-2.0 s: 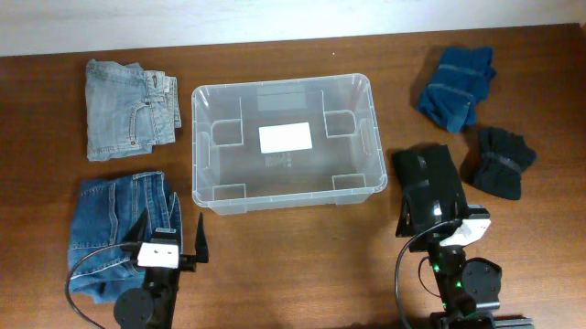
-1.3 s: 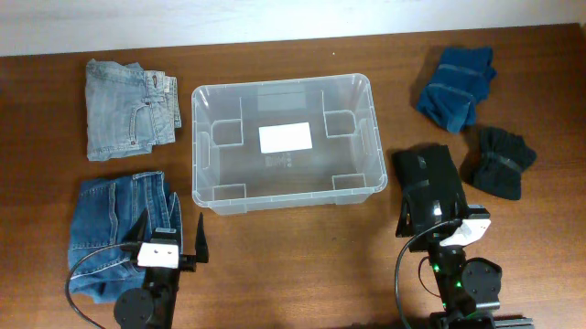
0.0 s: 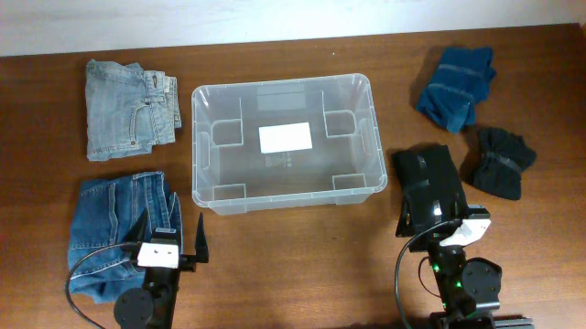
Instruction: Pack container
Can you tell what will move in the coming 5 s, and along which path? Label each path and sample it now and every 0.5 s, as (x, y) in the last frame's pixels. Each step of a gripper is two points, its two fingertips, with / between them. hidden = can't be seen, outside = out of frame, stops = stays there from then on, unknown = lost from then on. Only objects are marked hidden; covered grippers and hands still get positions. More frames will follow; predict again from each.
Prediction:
robot's right gripper: (406, 196)/(450, 198) (406, 196)/(450, 198) (406, 196)/(450, 198) (406, 196)/(450, 198) (406, 196)/(450, 198) (406, 196)/(450, 198) (406, 196)/(450, 198) (406, 196)/(450, 198) (406, 196)/(450, 198) (407, 194)/(452, 197) (414, 186)/(461, 188)

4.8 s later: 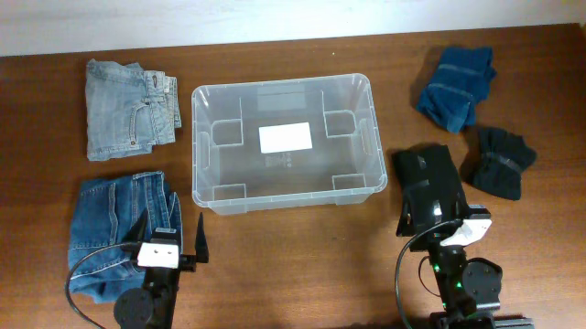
small black taped clothing bundle: (503, 163) (503, 163) (503, 163) (503, 163) (502, 163) (501, 162) (500, 162) (507, 150) (481, 119) (361, 108) (287, 132)
robot's right gripper: (407, 194)/(452, 196) (452, 177)/(509, 193) (478, 144)/(532, 165) (532, 173)/(559, 211) (530, 164)/(560, 193) (499, 160)/(531, 180) (500, 161)/(528, 177) (510, 171)/(515, 175) (521, 121)/(526, 125) (356, 77)/(365, 80) (275, 101)/(295, 101)

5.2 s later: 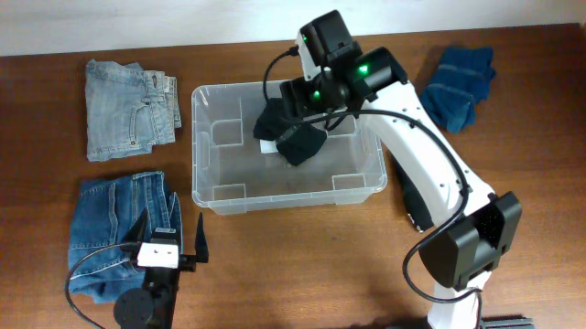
small black taped clothing bundle: (288, 133) (288, 133) (287, 133) (281, 134) (268, 139) (242, 147) (233, 151) (236, 152) stops
robot's right gripper: (288, 104)/(322, 96) (301, 137)/(332, 117) (290, 147)/(315, 131) (293, 142)/(301, 137) (281, 142)/(281, 142) (246, 148)/(247, 148) (232, 150)/(244, 154) (242, 131)/(274, 138) (405, 61)/(445, 84) (474, 78)/(512, 96) (461, 88)/(495, 103)

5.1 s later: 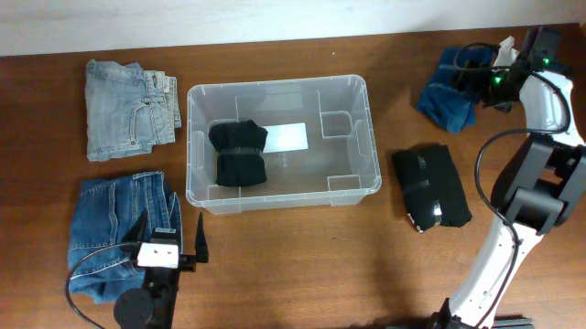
blue taped clothing bundle: (456, 88) (450, 86) (445, 84) (387, 84) (328, 84) (297, 111) (293, 131) (303, 143) (303, 143) (295, 144) (288, 144)
robot's right gripper: (460, 89)/(493, 103) (457, 94)/(482, 107) (457, 92)/(464, 98) (453, 54)/(458, 61) (335, 72)/(343, 76) (288, 118)/(298, 119) (290, 124)/(302, 126) (289, 130)/(303, 132) (338, 122)/(338, 122) (333, 146)/(334, 146) (321, 149)/(321, 149)

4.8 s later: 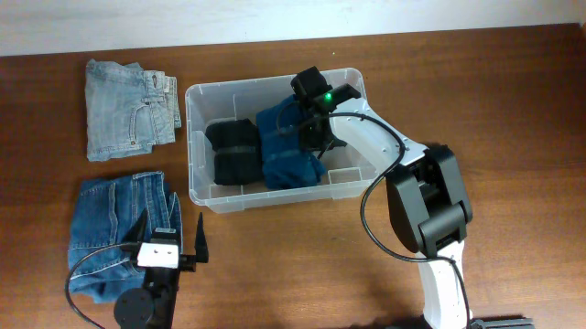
robot's right gripper: (323, 148)/(323, 148) (321, 148)/(321, 148) (324, 104)/(363, 98) (363, 113)/(392, 107) (363, 121)/(377, 118) (361, 129)/(372, 127) (369, 131)/(370, 130) (368, 131)/(368, 131) (367, 132)/(371, 132) (377, 117)/(426, 118) (446, 139)/(496, 156)

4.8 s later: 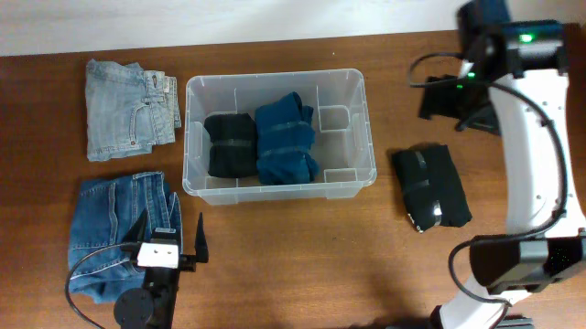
large black taped clothing bundle: (430, 186) (430, 186) (430, 186) (430, 186) (430, 186) (427, 184) (424, 181) (424, 181) (424, 181) (423, 177) (426, 170)
robot's right gripper: (430, 117)/(483, 130) (425, 164)/(470, 181) (418, 181)/(460, 191) (418, 192)/(459, 196) (428, 193)/(452, 195) (430, 183)/(443, 188) (441, 146)/(463, 156) (431, 183)/(473, 190) (419, 188)/(457, 194) (421, 185)/(438, 189) (432, 177)/(435, 180)

